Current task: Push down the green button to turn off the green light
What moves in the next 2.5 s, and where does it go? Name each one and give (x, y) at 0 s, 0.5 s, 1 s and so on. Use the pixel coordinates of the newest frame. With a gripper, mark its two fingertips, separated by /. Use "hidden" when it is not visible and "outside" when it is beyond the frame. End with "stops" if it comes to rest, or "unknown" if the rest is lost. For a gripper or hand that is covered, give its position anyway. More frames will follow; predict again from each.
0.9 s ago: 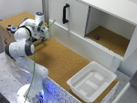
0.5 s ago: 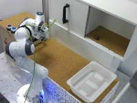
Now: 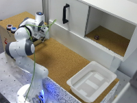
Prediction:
gripper: (44, 39)/(38, 35) (42, 34)/(36, 31) (36, 25)/(28, 24) (28, 25)/(19, 25) (22, 25)/(17, 26) (20, 27)/(19, 27)

